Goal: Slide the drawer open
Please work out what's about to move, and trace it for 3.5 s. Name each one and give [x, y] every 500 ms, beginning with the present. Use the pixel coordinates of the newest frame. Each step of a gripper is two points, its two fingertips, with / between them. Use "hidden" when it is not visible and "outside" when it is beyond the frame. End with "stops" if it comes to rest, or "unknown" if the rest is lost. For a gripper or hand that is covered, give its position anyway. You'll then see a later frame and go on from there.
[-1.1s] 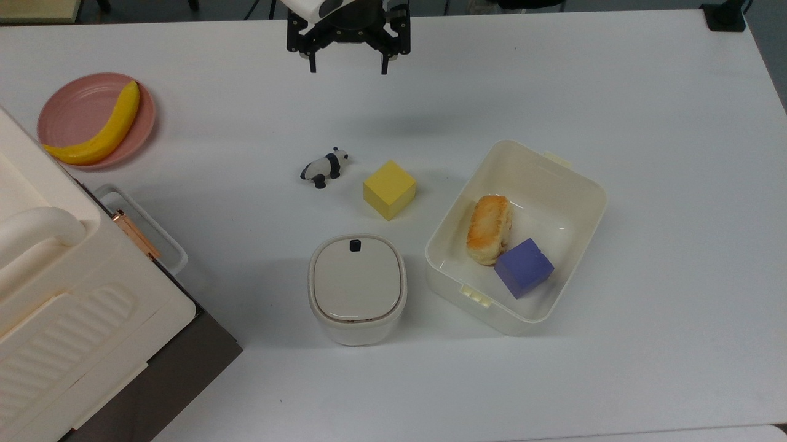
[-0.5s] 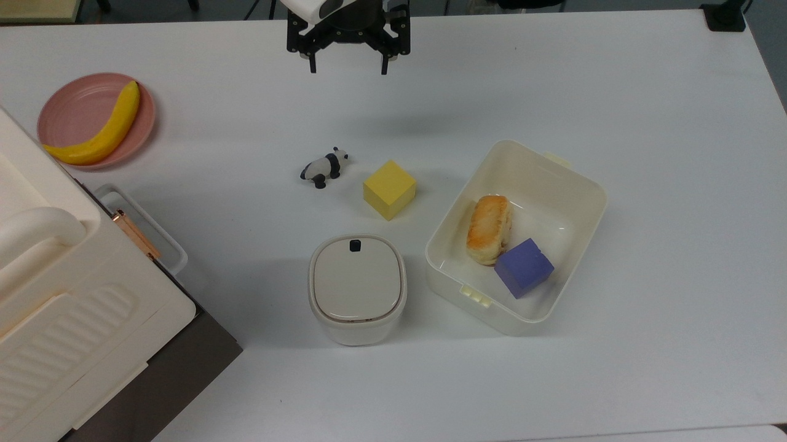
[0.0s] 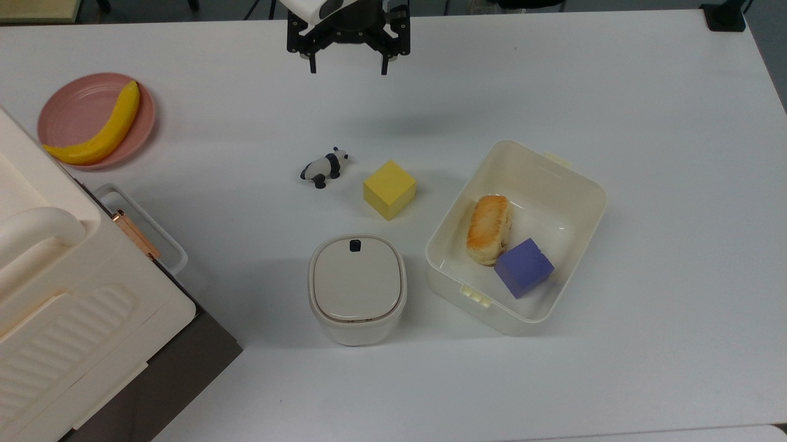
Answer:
wooden drawer with white handle: [84, 280] [84, 280] [84, 280] [84, 280] [84, 280] [91, 274] [123, 250] [151, 228]
gripper: [317, 69]/[382, 70] [293, 90]/[353, 73] [219, 140]/[279, 121] [133, 186]/[199, 173] [112, 199]/[178, 188] [137, 214]/[200, 200] [196, 190]/[248, 164] [238, 162]/[286, 132]

